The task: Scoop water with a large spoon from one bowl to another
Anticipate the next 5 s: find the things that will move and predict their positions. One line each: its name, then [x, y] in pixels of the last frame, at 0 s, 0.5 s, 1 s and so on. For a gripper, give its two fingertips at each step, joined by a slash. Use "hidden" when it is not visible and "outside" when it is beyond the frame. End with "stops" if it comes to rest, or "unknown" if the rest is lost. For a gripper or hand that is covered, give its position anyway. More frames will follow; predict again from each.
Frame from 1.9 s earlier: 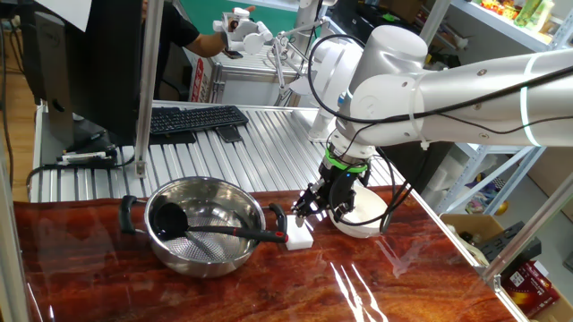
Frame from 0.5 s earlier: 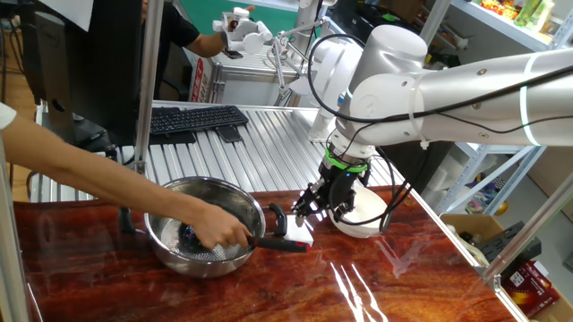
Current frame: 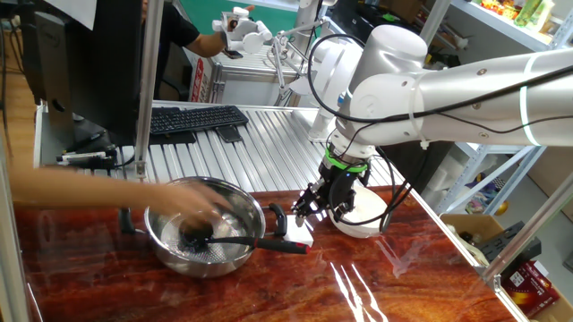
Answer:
gripper: [297, 226]/[333, 222] [297, 226]/[333, 222] [297, 227]/[333, 223] [303, 232]/[323, 227] [311, 232]/[315, 231] [312, 231]/[312, 231] [309, 231]/[309, 231] [304, 232]/[304, 232] [299, 230]/[299, 230] [292, 228]/[292, 228] [283, 228]/[283, 228]

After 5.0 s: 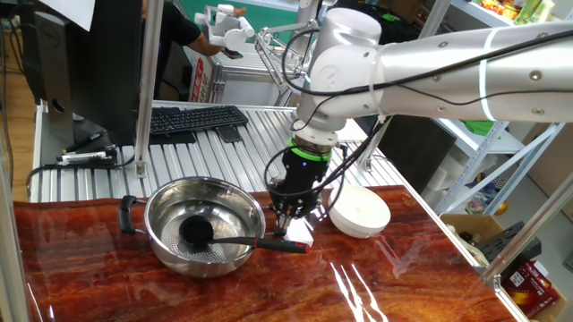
gripper: [281, 228]/[281, 228] [276, 229]/[276, 229] [272, 229]/[272, 229] [267, 228]/[267, 228] [264, 228]/[264, 228] [264, 229]/[264, 229] [264, 229]/[264, 229] [264, 229]/[264, 229] [262, 232]/[262, 232] stops

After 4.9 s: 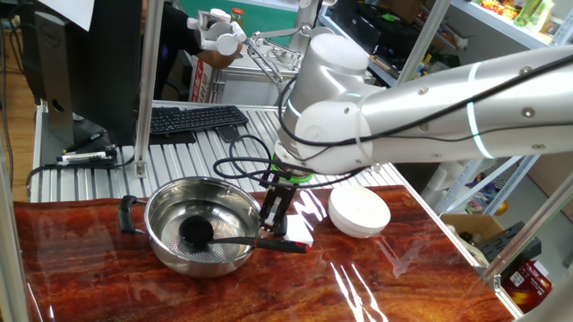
gripper: [262, 235]/[262, 235] [262, 233]/[261, 236] [264, 229]/[258, 241] [265, 230]/[257, 241] [264, 232]/[256, 243] [262, 235]/[254, 246] [261, 237]/[254, 248] stops

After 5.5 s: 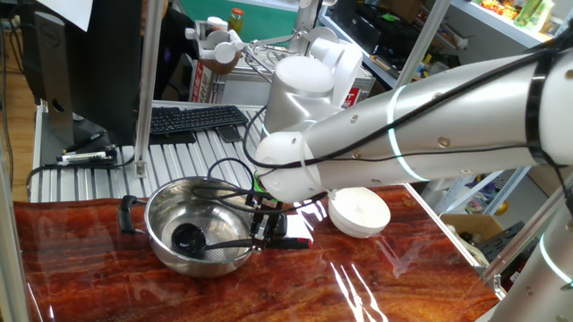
black ladle: [235, 242] [235, 243] [235, 243] [235, 241] [238, 239] [239, 238] [243, 233] [245, 232] [247, 229] [252, 223] [255, 219]
gripper: [258, 244]/[256, 250] [261, 244]/[259, 250] [259, 242]/[258, 249] [262, 240]/[261, 247] [262, 236]/[261, 243] [265, 234]/[265, 241] [267, 227]/[266, 234] [269, 223]/[269, 230] [272, 217]/[273, 224] [275, 210]/[277, 217] [279, 206]/[281, 213]

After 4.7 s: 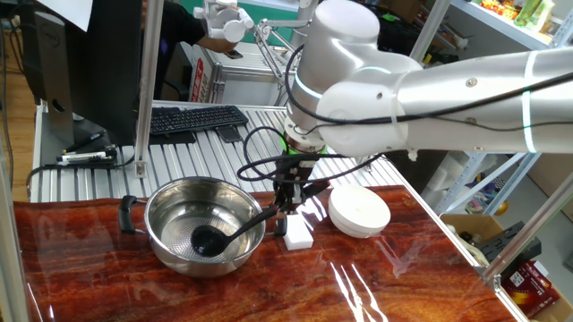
black ladle: [253, 221] [256, 218] [261, 217] [264, 214] [267, 207] [270, 204] [276, 203] [283, 202] [292, 202] [303, 202] [314, 203]
gripper: [276, 209]/[278, 216] [280, 206]/[282, 212] [283, 204]/[285, 211] [286, 200]/[289, 207] [290, 192]/[293, 199] [293, 188]/[296, 195] [298, 187]/[301, 193] [304, 185]/[308, 192] [314, 183]/[319, 189] [323, 182]/[328, 188] [330, 181]/[336, 187]

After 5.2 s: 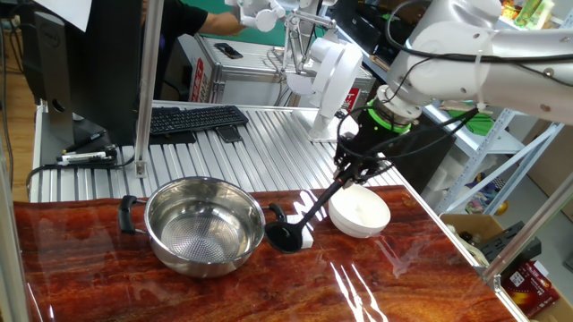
black ladle: [318, 203] [327, 205] [338, 207] [345, 207] [351, 207] [354, 208] [357, 211] [361, 213] [362, 214] stops
gripper: [336, 181]/[342, 187] [346, 183]/[352, 188] [354, 185]/[360, 190] [363, 188]/[368, 194] [370, 193]/[376, 199] stops

